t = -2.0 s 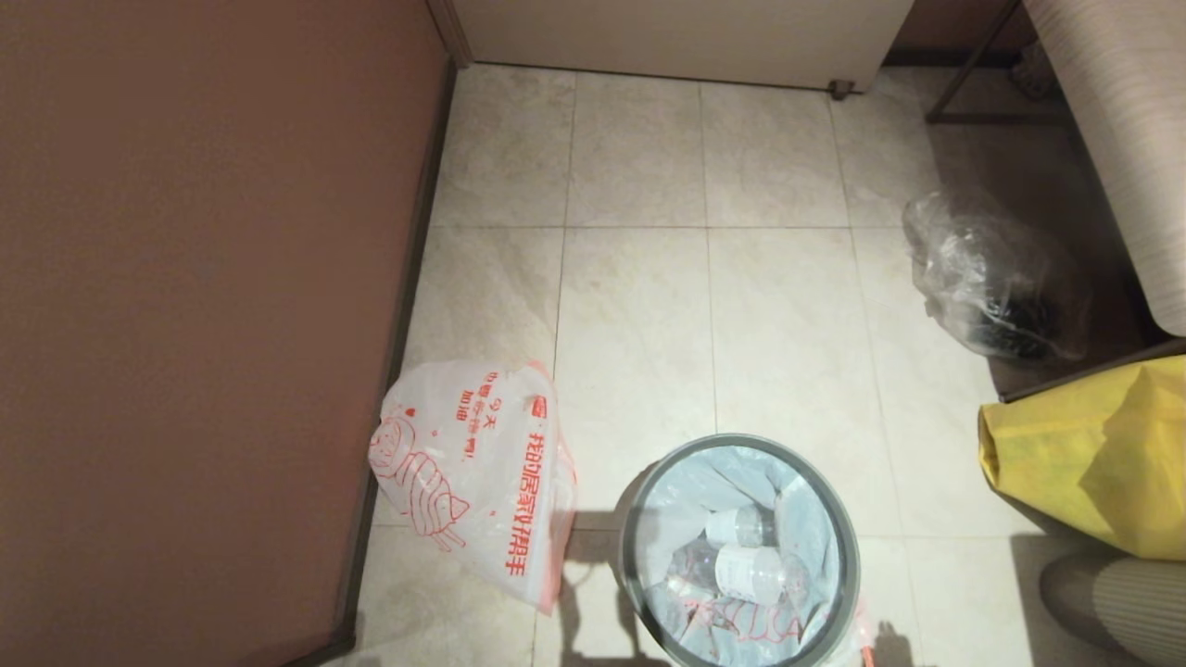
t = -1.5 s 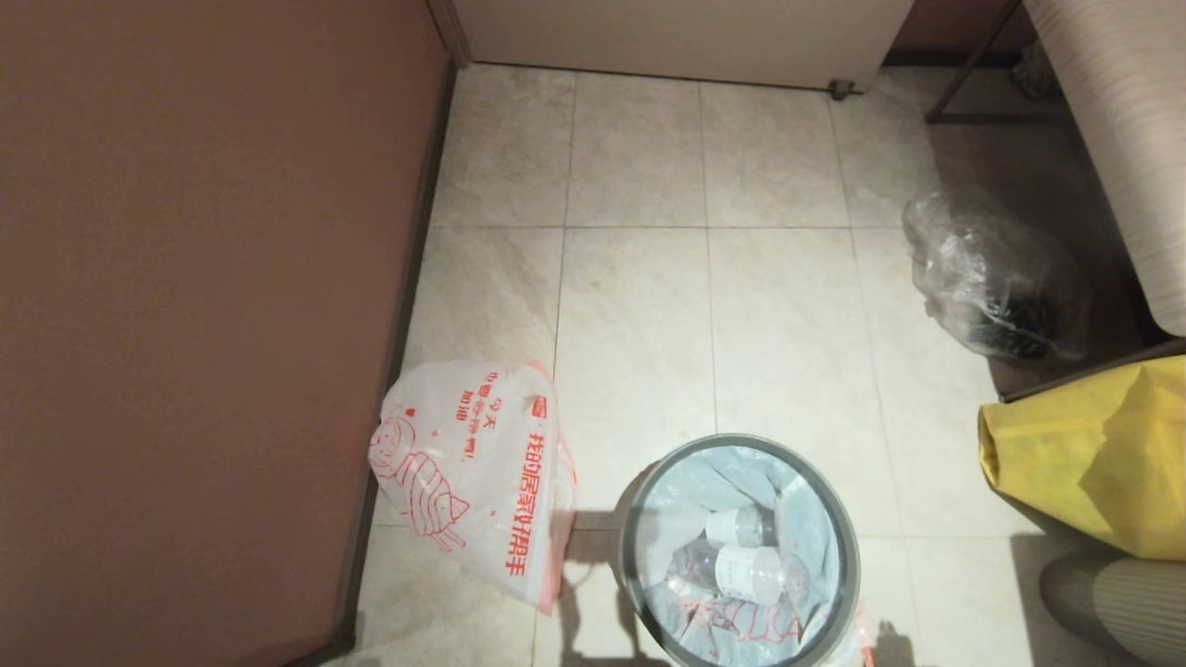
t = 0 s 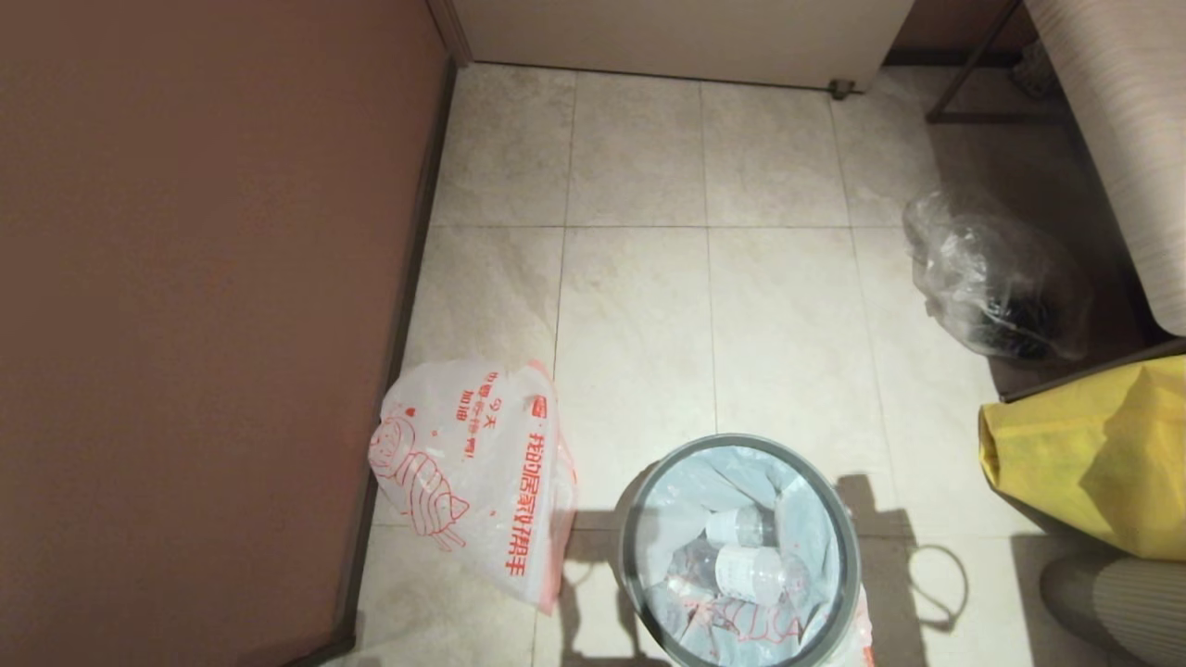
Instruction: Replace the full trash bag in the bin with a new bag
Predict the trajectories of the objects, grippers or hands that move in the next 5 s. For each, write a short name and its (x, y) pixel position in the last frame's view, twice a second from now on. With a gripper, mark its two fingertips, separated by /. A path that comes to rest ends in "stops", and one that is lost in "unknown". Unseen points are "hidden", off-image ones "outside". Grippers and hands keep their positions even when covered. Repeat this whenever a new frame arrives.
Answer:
gray bin retaining ring: (743, 554) (743, 554) (743, 554) (743, 554) (743, 554) (742, 554) (739, 555) (736, 546) (764, 505) (857, 408) (903, 419)
robot's right gripper: outside (1076, 448)/(1078, 448) (957, 476)/(959, 475) (869, 500)/(902, 492) (834, 522)/(901, 504) (823, 523)/(869, 509) (842, 515)/(845, 514) (848, 498)/(851, 497) (879, 484)/(883, 483) (1008, 383)/(1012, 383) (1025, 406)/(1028, 406)

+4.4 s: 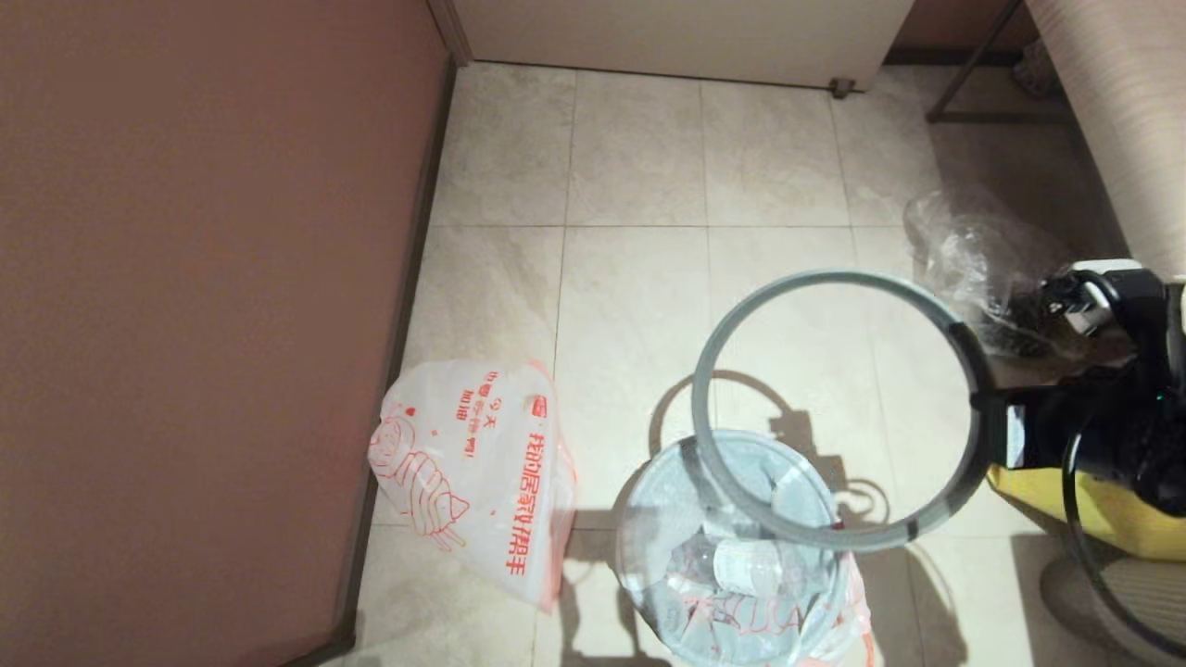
gray bin retaining ring: (841, 409) (904, 411) (900, 454) (895, 492) (886, 504) stops
robot's right gripper: (984, 396)/(988, 396) (1027, 401)/(1030, 401) (1036, 429)/(1038, 429) (985, 476)/(1014, 474) (998, 495)/(1064, 488) (1106, 563)/(1108, 563) outside outside (1017, 647)/(1019, 648) outside outside

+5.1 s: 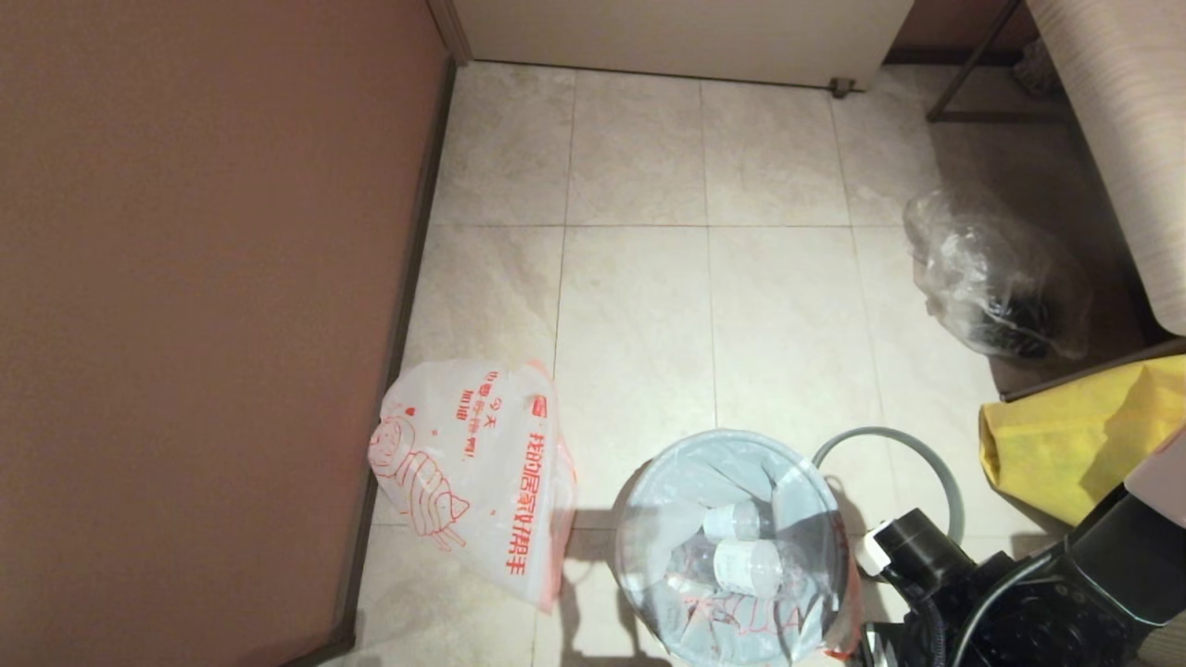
full trash bag with bottles: (736, 550) (736, 550) (736, 550) (736, 550) (735, 548) (735, 546) (734, 543) (727, 526) stops
robot's right gripper: outside outside (844, 649)/(941, 647) (854, 638)/(951, 640) (881, 641)/(978, 643) (886, 643)/(983, 644) (852, 599)/(942, 602) (836, 549)/(922, 555) (846, 570)/(932, 578) (841, 557)/(923, 569) (829, 550)/(907, 573)

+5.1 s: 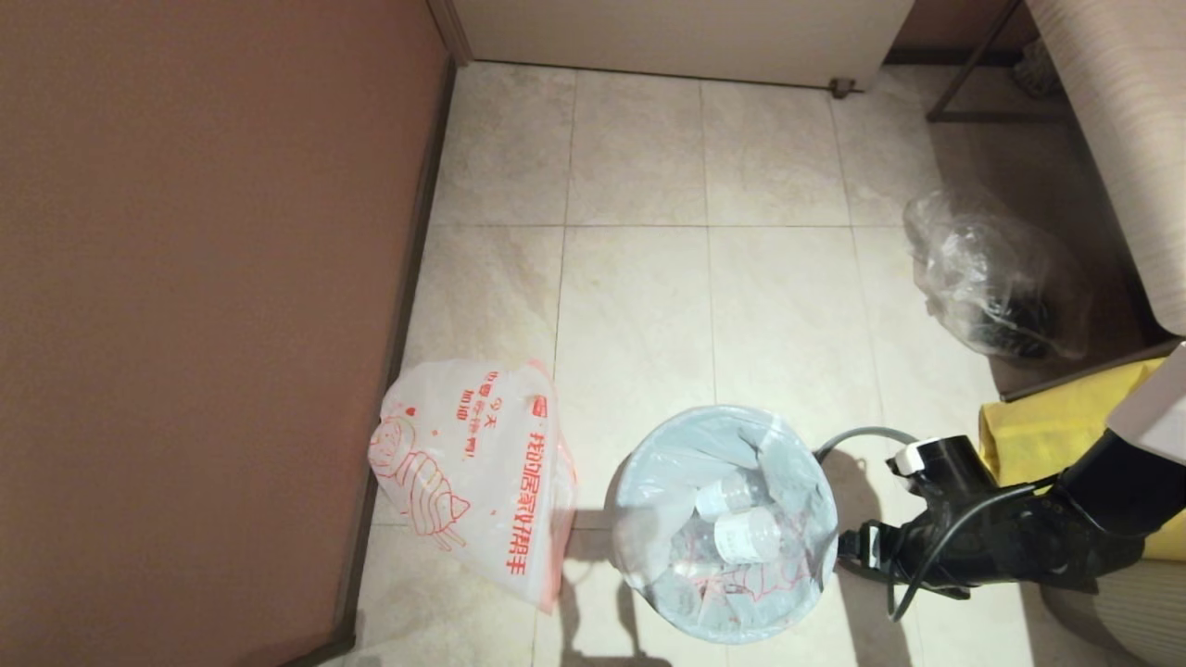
round blue-gray trash bin: (726, 522) (726, 522) (726, 522) (726, 522) (726, 522) (726, 522) (726, 522) (726, 522) (731, 524) (757, 534) (760, 534)
full trash bag with bottles: (726, 524) (726, 524) (726, 524) (726, 524) (726, 524) (726, 524) (726, 524) (726, 524) (731, 526) (757, 535) (760, 535)
robot's right gripper: (834, 558)/(914, 581) (857, 567)/(938, 595) (853, 571)/(935, 595) (841, 564)/(923, 583) (843, 560)/(924, 579) (842, 559)/(922, 575) (832, 559)/(911, 573) (824, 557)/(903, 569) (830, 544)/(907, 550) (863, 542)/(945, 551) (843, 544)/(923, 556)

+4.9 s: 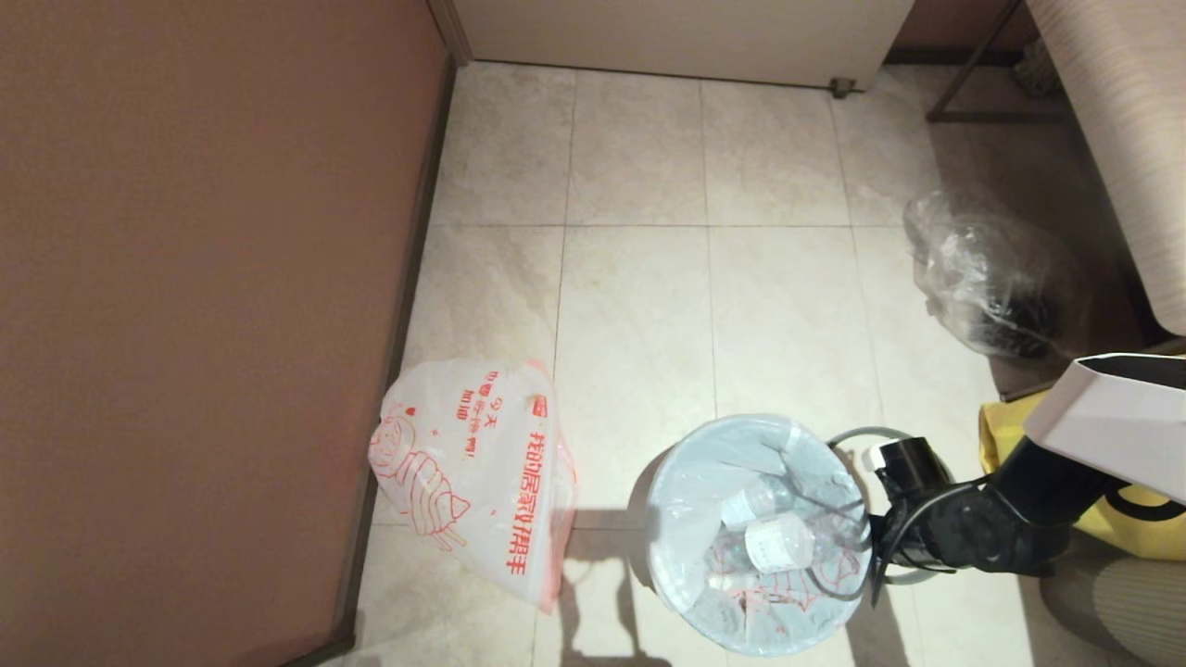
robot's right gripper: (843, 544)/(924, 556) (841, 539)/(918, 547) (833, 540)/(904, 543) (831, 551)/(897, 543) (844, 533)/(914, 526) (858, 548)/(932, 544) (877, 550)/(923, 547) (896, 552)/(898, 552) (887, 546)/(889, 546) (891, 537)/(892, 537) (904, 515)/(906, 515)

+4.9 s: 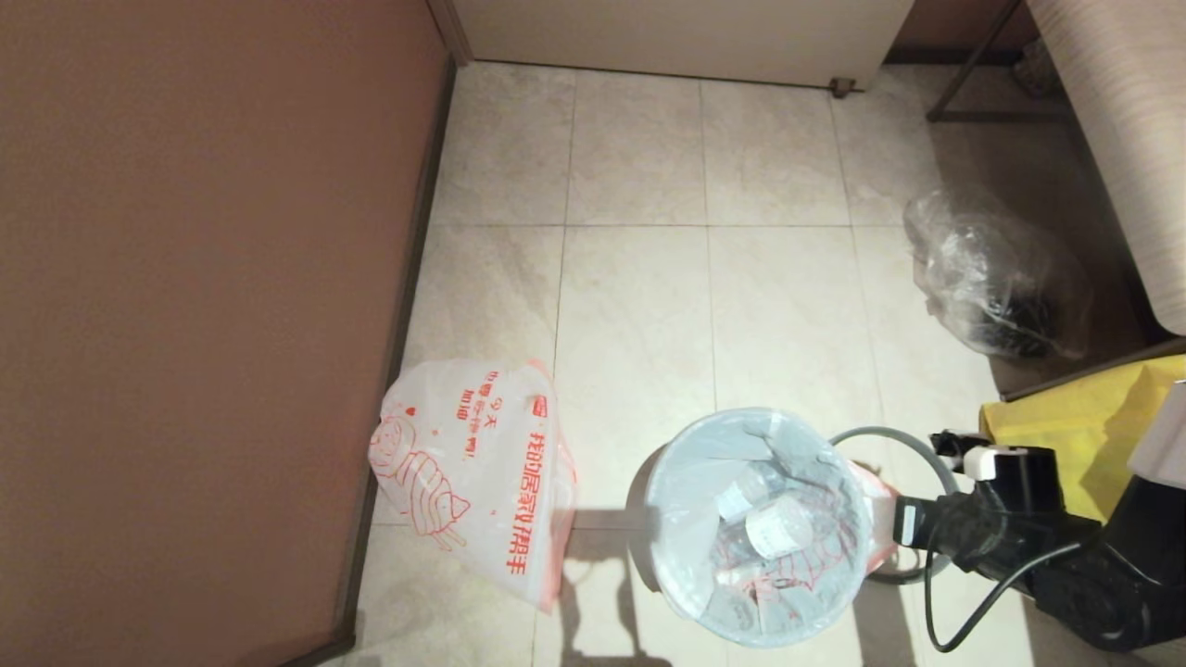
round blue-gray trash bin: (760, 526) (763, 523) (761, 517) (755, 519) (762, 517) (725, 527) (704, 525) (728, 504) (722, 508) (712, 518) (714, 503)
full trash bag with bottles: (767, 526) (770, 523) (766, 517) (758, 520) (764, 517) (727, 529) (707, 526) (731, 504) (720, 508) (710, 518) (714, 504)
robot's right gripper: (902, 515)/(904, 515) (885, 510)/(887, 510) (880, 495)/(881, 495) (868, 497)/(869, 497) (827, 499)/(828, 499) (792, 515)/(794, 514) (812, 480)/(813, 480) (805, 451)/(807, 451) (744, 478)/(746, 477) (721, 488)/(722, 487) (745, 428)/(746, 427)

